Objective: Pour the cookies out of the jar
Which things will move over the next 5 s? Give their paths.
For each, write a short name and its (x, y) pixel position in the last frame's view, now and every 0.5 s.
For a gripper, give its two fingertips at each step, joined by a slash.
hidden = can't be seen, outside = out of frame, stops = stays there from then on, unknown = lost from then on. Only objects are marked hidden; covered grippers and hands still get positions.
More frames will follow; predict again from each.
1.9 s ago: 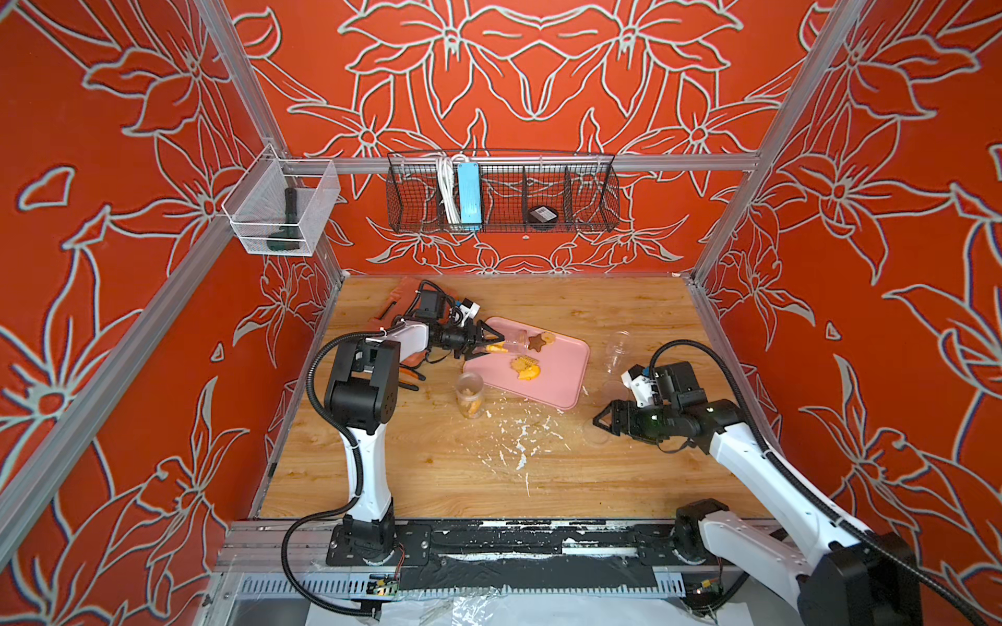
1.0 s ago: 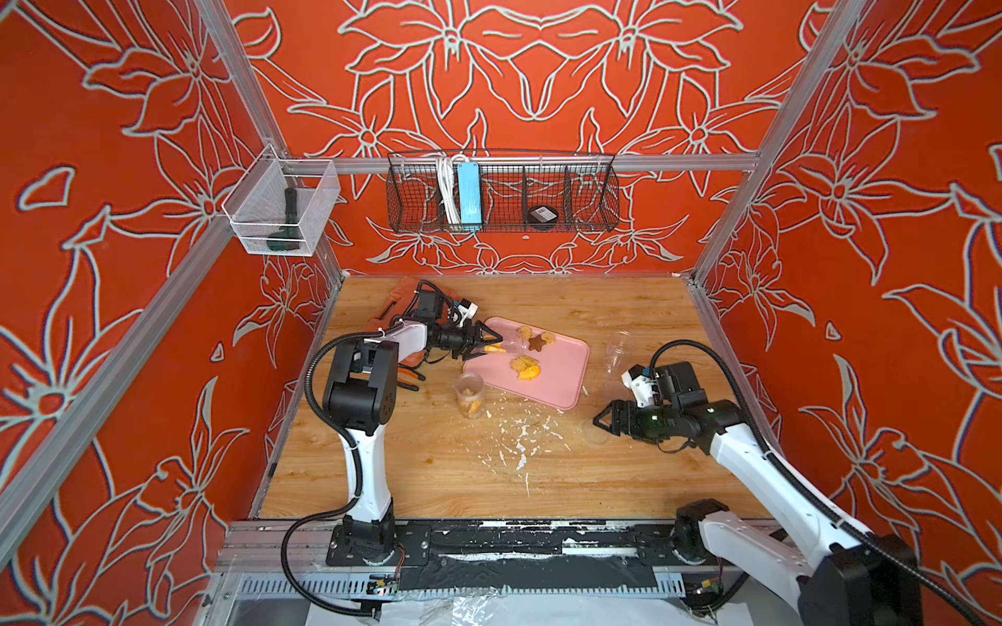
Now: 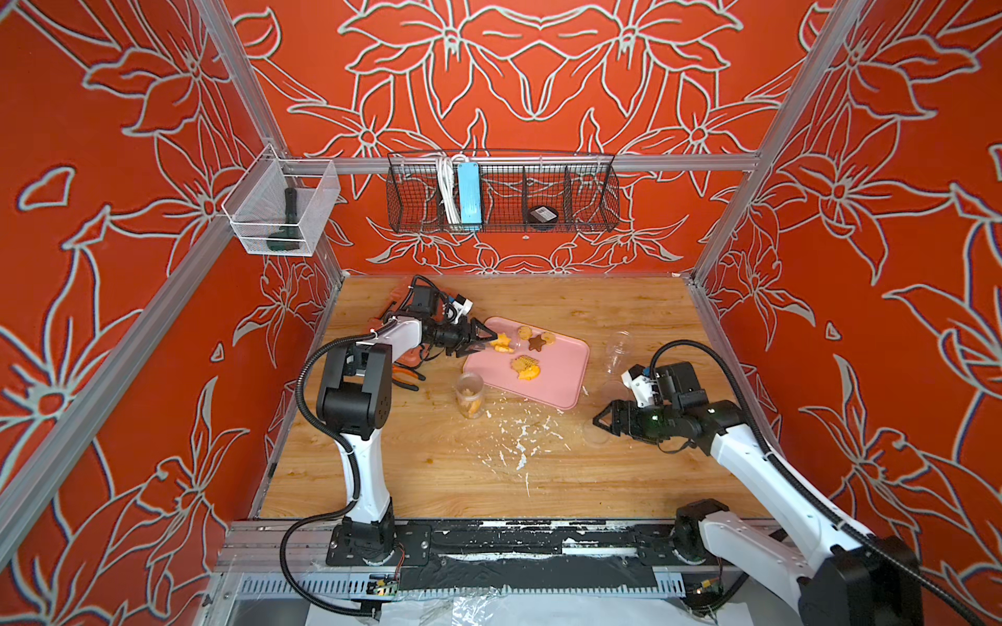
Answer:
clear plastic jar: (501, 336) (501, 335) (499, 333) (500, 328) (506, 331) (511, 350) (516, 355) (523, 361) (536, 368) (548, 370) (553, 371)
robot's left gripper: (485, 346)/(496, 336) (483, 345)/(495, 336) (480, 344)/(493, 335) (480, 329)/(492, 321) (491, 344)/(499, 336) (494, 361)/(499, 355) (503, 365)/(507, 359) (509, 371)/(513, 366) (524, 374)/(528, 368) (535, 376)/(538, 372) (539, 378)/(541, 374)
robot's right gripper: (595, 421)/(619, 428) (595, 421)/(619, 428) (595, 421)/(619, 428) (595, 421)/(620, 428) (590, 411)/(618, 421) (582, 384)/(595, 403) (579, 366)/(585, 384) (572, 358)/(576, 376) (568, 359)/(570, 375) (564, 357)/(565, 373) (562, 359)/(560, 374)

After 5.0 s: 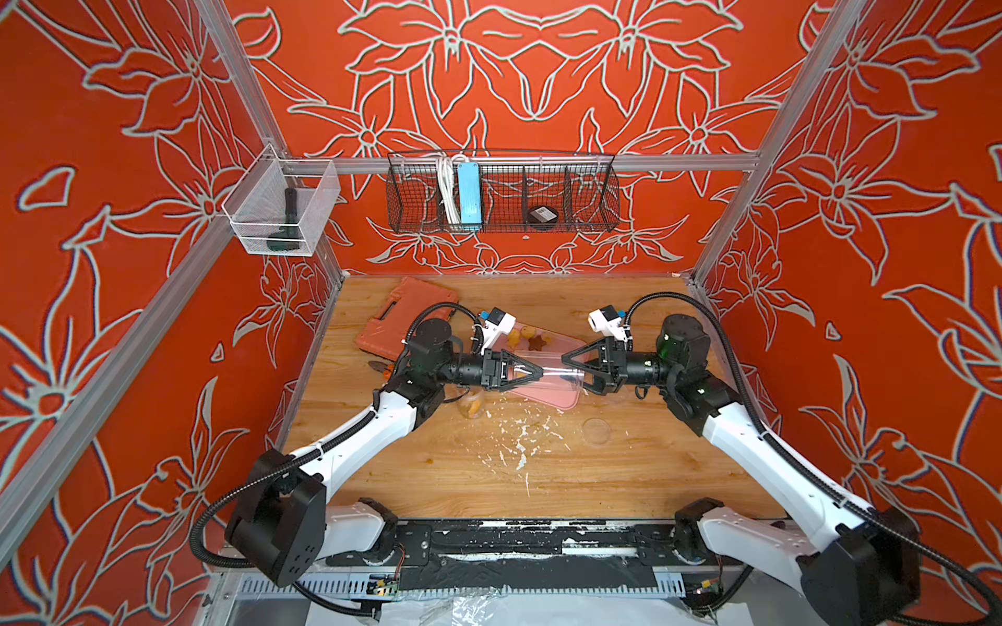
clear plastic jar: (553, 371) (553, 371) (553, 371) (553, 372) (552, 373) (550, 374) (553, 375) (562, 380) (571, 386) (581, 392) (599, 401)
robot's left gripper: (539, 378)/(541, 374) (539, 379)/(541, 375) (539, 379)/(541, 375) (539, 379)/(542, 376) (538, 380)/(542, 376) (526, 374)/(532, 370) (507, 368)/(513, 363) (492, 363)/(501, 356) (473, 361)/(488, 355) stops
robot's right gripper: (562, 360)/(560, 375) (562, 367)/(560, 381) (562, 369)/(560, 382) (562, 369)/(560, 382) (562, 371)/(561, 382) (565, 372)/(565, 383) (571, 372)/(571, 383) (576, 376)/(577, 387) (580, 382)/(585, 392) (595, 391)/(610, 396) (616, 404)/(638, 407)

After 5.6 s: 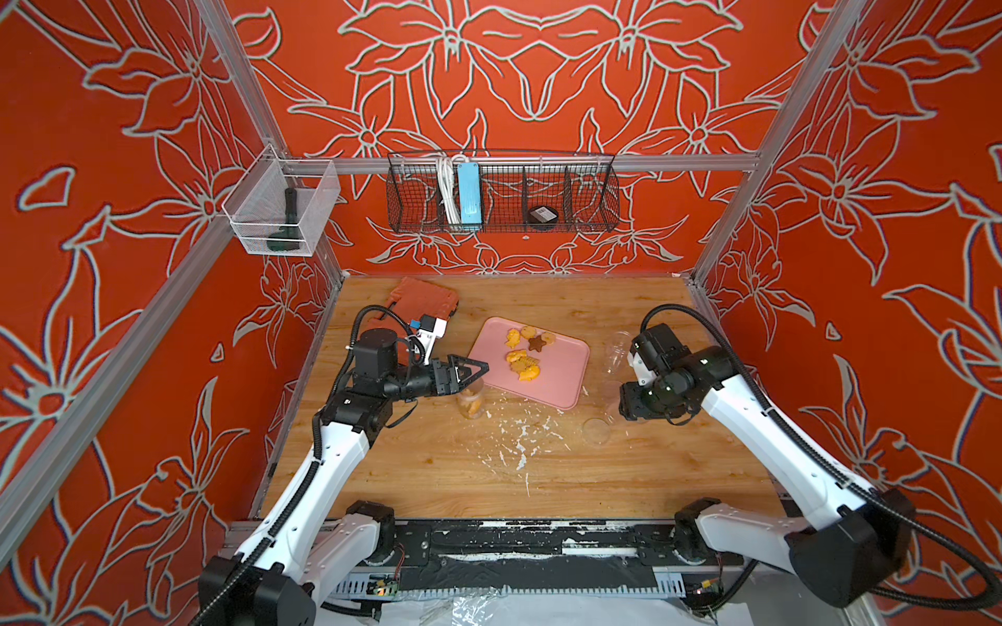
robot's left gripper: (470, 371)/(486, 367) (470, 371)/(487, 368) (470, 371)/(487, 368) (470, 371)/(487, 368) (470, 373)/(486, 370) (446, 380)/(471, 371) (425, 401)/(456, 385) (403, 427)/(431, 399) stops
robot's right gripper: (622, 410)/(648, 409) (623, 413)/(649, 411) (621, 422)/(650, 419) (616, 424)/(655, 420) (619, 407)/(664, 401) (580, 398)/(616, 391) (527, 412)/(561, 398) (461, 409)/(494, 385) (455, 410)/(487, 383) (453, 405)/(481, 383) (459, 399)/(485, 381)

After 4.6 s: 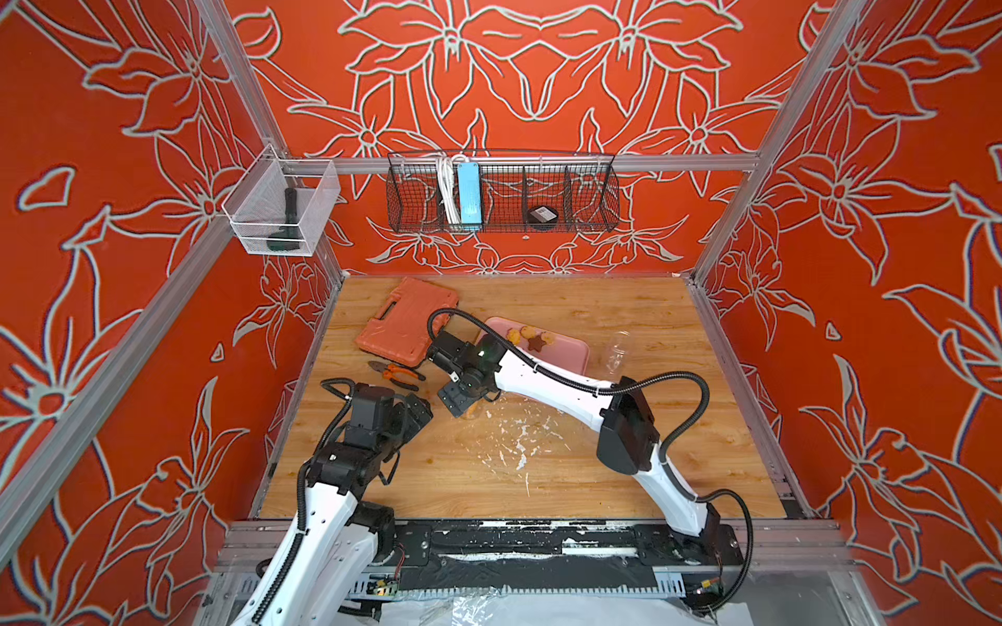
clear plastic jar with cookies: (470, 396) (471, 395) (478, 397) (509, 401) (530, 382) (534, 359) (533, 345) (532, 348) (528, 363) stops
clear jar lid: hidden hidden hidden hidden (549, 368) (551, 351) (555, 338) (556, 341) (551, 354) stops
robot's left gripper: (397, 432)/(426, 403) (400, 428)/(429, 400) (404, 428)/(434, 402) (425, 420)/(453, 401) (462, 407)/(478, 396) (483, 392)/(486, 385) (513, 373)/(512, 370) (517, 373)/(518, 366) stops
robot's right gripper: (453, 403)/(481, 382) (460, 397)/(484, 381) (462, 397)/(485, 383) (500, 405)/(523, 393) (535, 376)/(556, 375) (546, 350)/(556, 360) (552, 336)/(555, 346) (550, 340)/(551, 350) (545, 353)/(547, 363) stops

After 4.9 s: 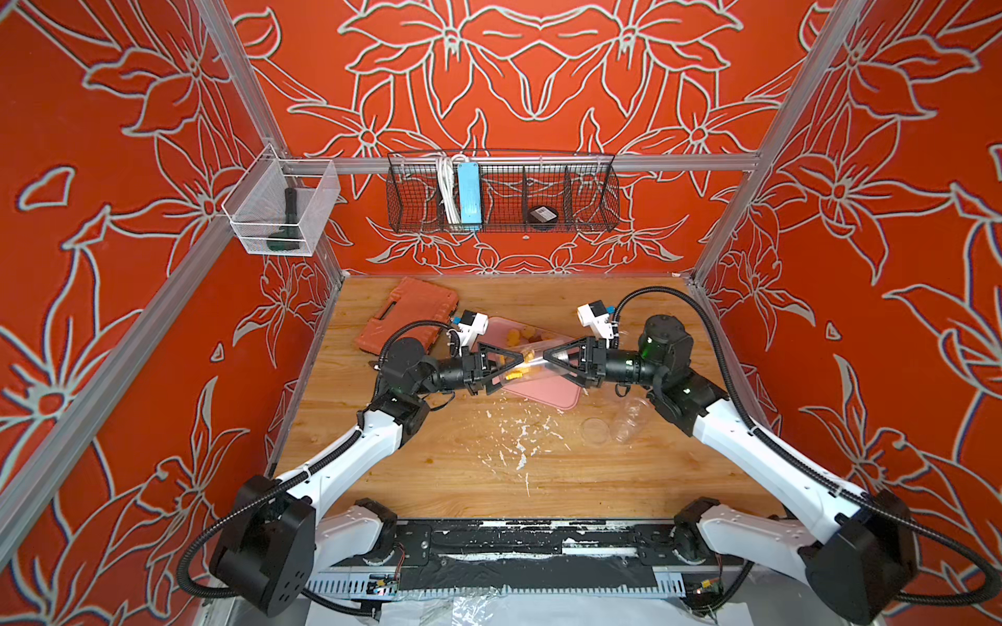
clear plastic jar with cookies: (528, 363) (528, 365) (528, 367) (530, 376) (528, 382) stops
clear jar lid: (551, 354) (551, 355) (554, 357) (557, 368) (556, 377) stops
robot's left gripper: (522, 372)/(522, 360) (523, 372)/(523, 360) (523, 372)/(524, 362) (516, 382)/(518, 373) (515, 386)/(517, 380) (515, 386)/(516, 380) (515, 387)/(516, 380) (515, 387)/(516, 380) (511, 386)/(512, 380) stops
robot's right gripper: (544, 355)/(546, 364) (544, 356)/(546, 365) (544, 357)/(547, 369) (550, 366)/(556, 380) (551, 369)/(554, 383) (549, 370)/(552, 383) (548, 369)/(550, 382) (548, 372)/(549, 383) (547, 373)/(548, 382) (546, 374)/(545, 375) (547, 380)/(544, 372)

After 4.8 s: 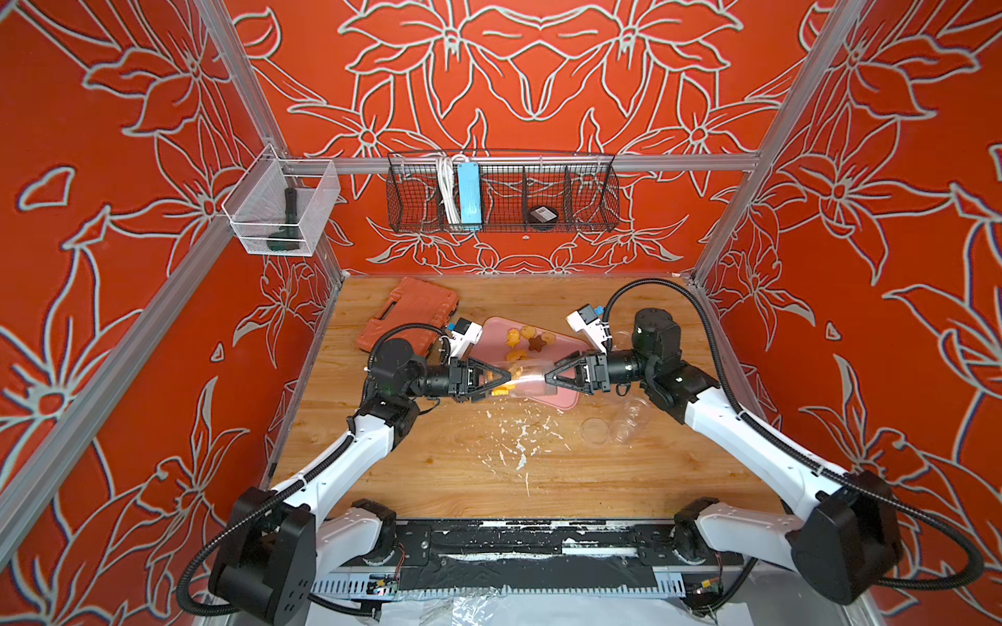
robot's right gripper: (547, 378)/(544, 373) (548, 380)/(544, 365) (549, 366)/(554, 354) (555, 356)/(558, 378) (541, 366)/(542, 387) (540, 370)/(541, 387) (542, 378)/(542, 385) (546, 386)/(544, 378) (548, 391)/(547, 370) (552, 395)/(553, 369) (564, 383)/(570, 360)

